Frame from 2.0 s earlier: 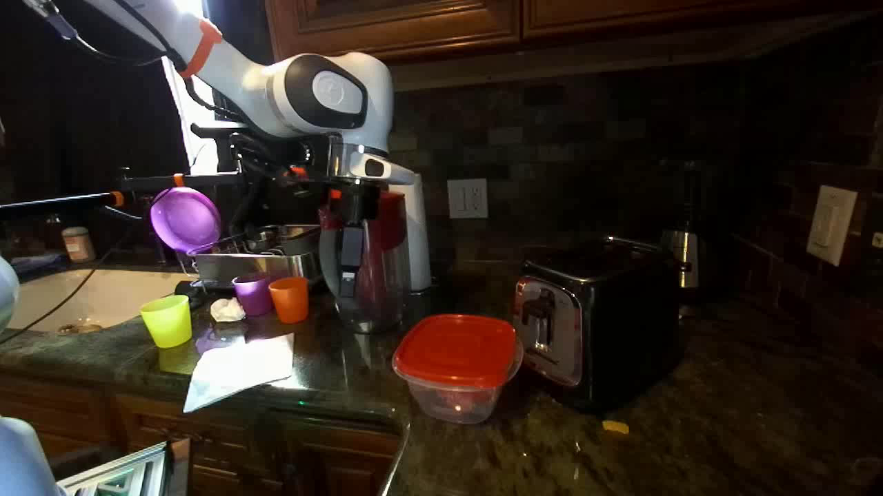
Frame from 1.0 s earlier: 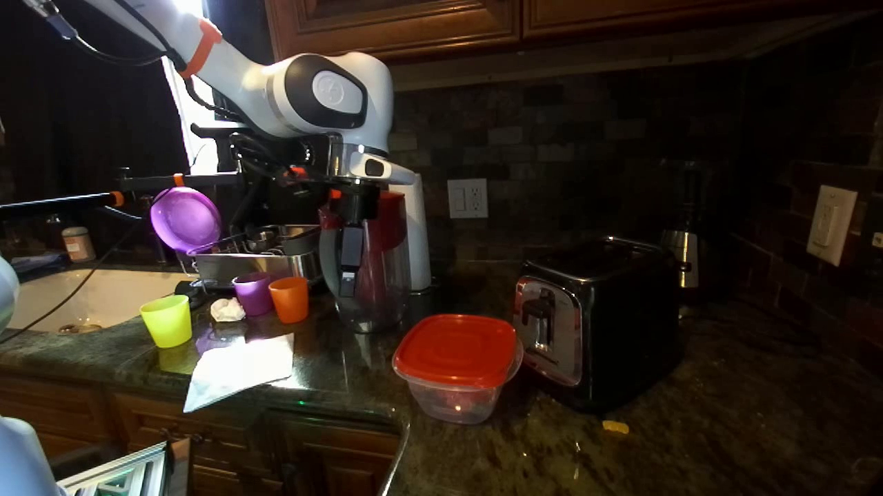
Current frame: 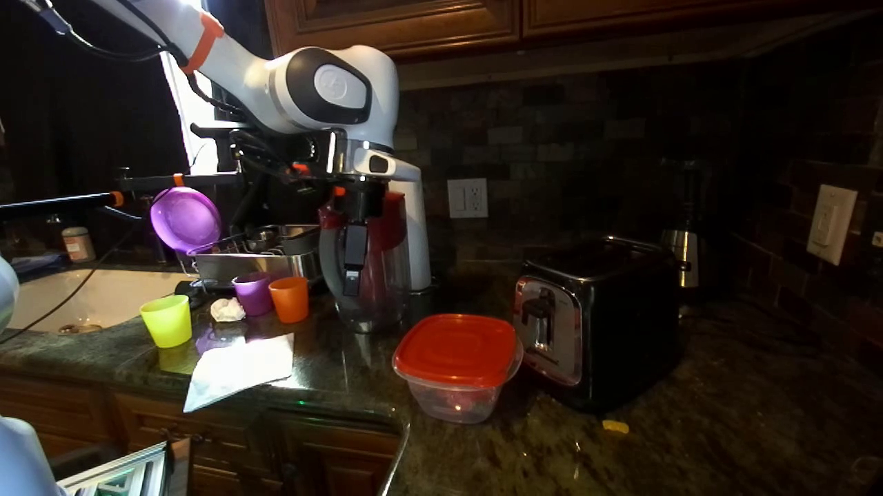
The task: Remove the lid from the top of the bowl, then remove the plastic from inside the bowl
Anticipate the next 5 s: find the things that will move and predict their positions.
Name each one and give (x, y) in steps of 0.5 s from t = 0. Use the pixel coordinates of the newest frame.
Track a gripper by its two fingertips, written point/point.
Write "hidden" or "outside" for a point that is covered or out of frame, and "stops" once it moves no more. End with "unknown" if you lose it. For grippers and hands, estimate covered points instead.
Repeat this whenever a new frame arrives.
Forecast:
gripper: (352, 295)/(352, 283) (355, 295)/(354, 283) (378, 286)/(364, 274) (402, 289)/(371, 274) (427, 306)/(385, 290) (429, 308)/(387, 291) (442, 323)/(394, 302) (471, 346)/(420, 322) (485, 375)/(439, 341) (488, 398)/(449, 352) (505, 410)/(467, 358)

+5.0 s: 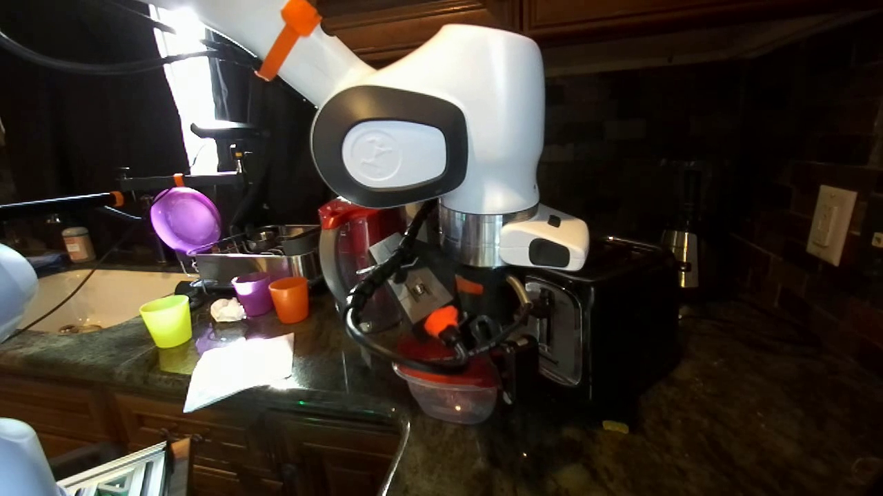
red plastic lid: (457, 349) (455, 352) (446, 362) (440, 365) (439, 353) (438, 340) (437, 324) (440, 313) (449, 321) (462, 337) (495, 387)
clear plastic bowl: (457, 371) (455, 373) (450, 382) stops
gripper: (505, 410)/(467, 358) (494, 409)/(474, 381) (493, 401)/(483, 385) (495, 394)/(488, 385) (493, 383)/(490, 379) (489, 374)/(486, 370) (476, 344)/(472, 340) (485, 339)/(482, 334) (489, 355)/(486, 349) (502, 364)/(499, 358) (568, 418)/(562, 410)

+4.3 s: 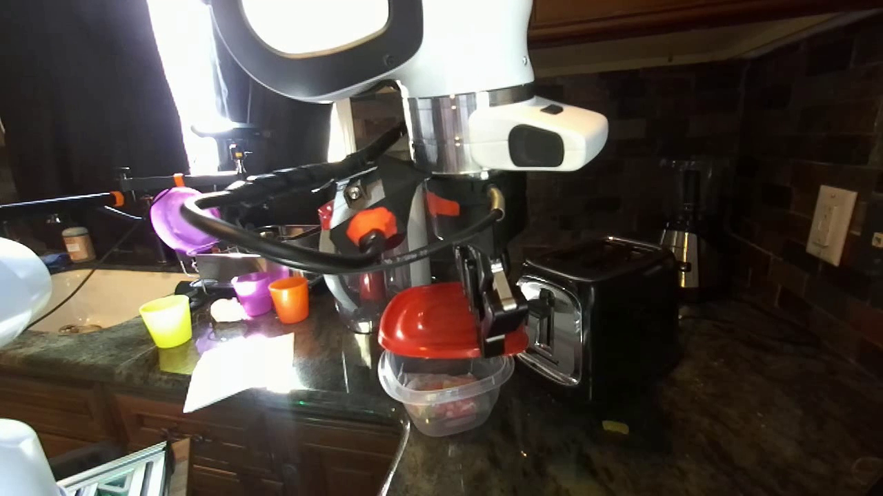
red plastic lid: (451, 321) (484, 370) (516, 419) (548, 464) (569, 487) stops
gripper: (491, 355)/(489, 350) (546, 401)/(541, 394) (597, 458)/(590, 449) outside outside outside outside (635, 466)/(553, 402) (499, 370)/(455, 332) (452, 358)/(425, 325) (443, 371)/(420, 336)

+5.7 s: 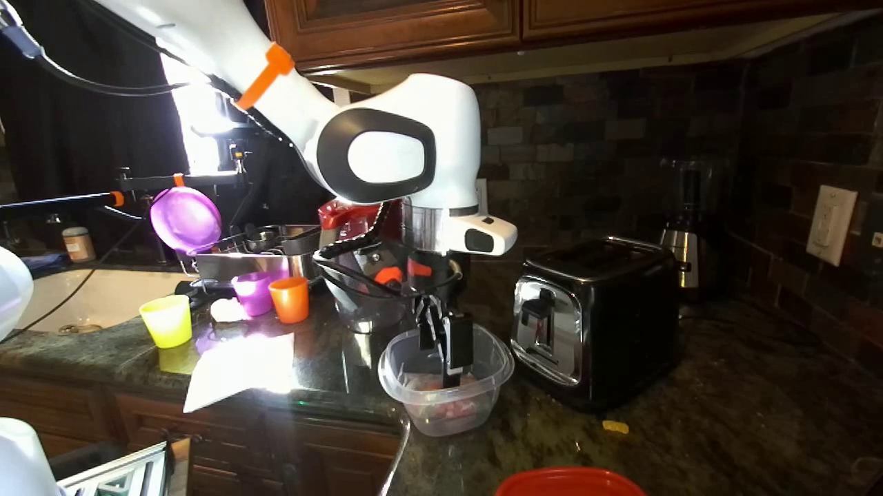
plastic bag with colorful contents: (443, 397) (443, 397) (444, 395) (445, 392) (446, 390) (447, 389) (449, 391) (453, 387) (453, 384) (453, 374) (449, 357)
gripper: (450, 386)/(427, 350) (459, 394)/(434, 358) (456, 405)/(434, 367) (458, 403)/(438, 366) (467, 391)/(450, 358) (465, 395)/(451, 364) (459, 399)/(452, 379) (461, 390)/(457, 379) (462, 384)/(460, 377) (464, 369)/(464, 368) (459, 355)/(458, 355)

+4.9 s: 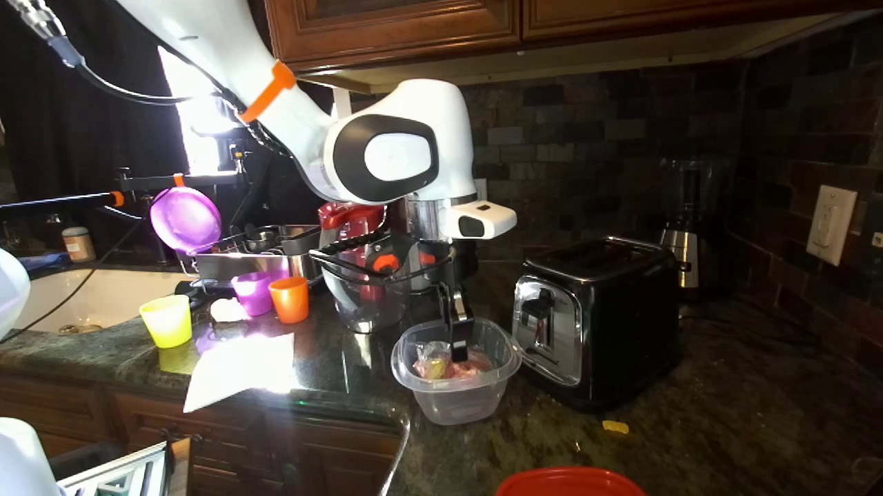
plastic bag with colorful contents: (450, 364) (445, 339) (440, 315) (431, 308) (415, 332) (400, 355) (390, 386) (388, 426) (387, 467) (384, 490) (378, 490)
gripper: (460, 359)/(460, 359) (458, 336)/(458, 335) (449, 303)/(448, 303) (441, 290)/(441, 290) (421, 306)/(421, 306) (406, 338)/(406, 338) (400, 386)/(400, 385) (416, 441)/(416, 440) (405, 489)/(406, 488) outside outside/(427, 480)

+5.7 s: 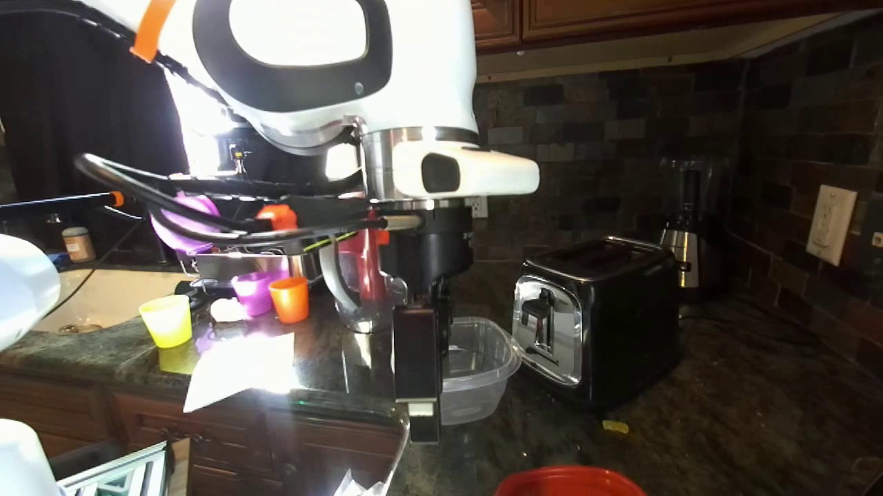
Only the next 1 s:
gripper: (428, 443)/(438, 383) (410, 368)/(398, 327) (412, 313)/(385, 288)

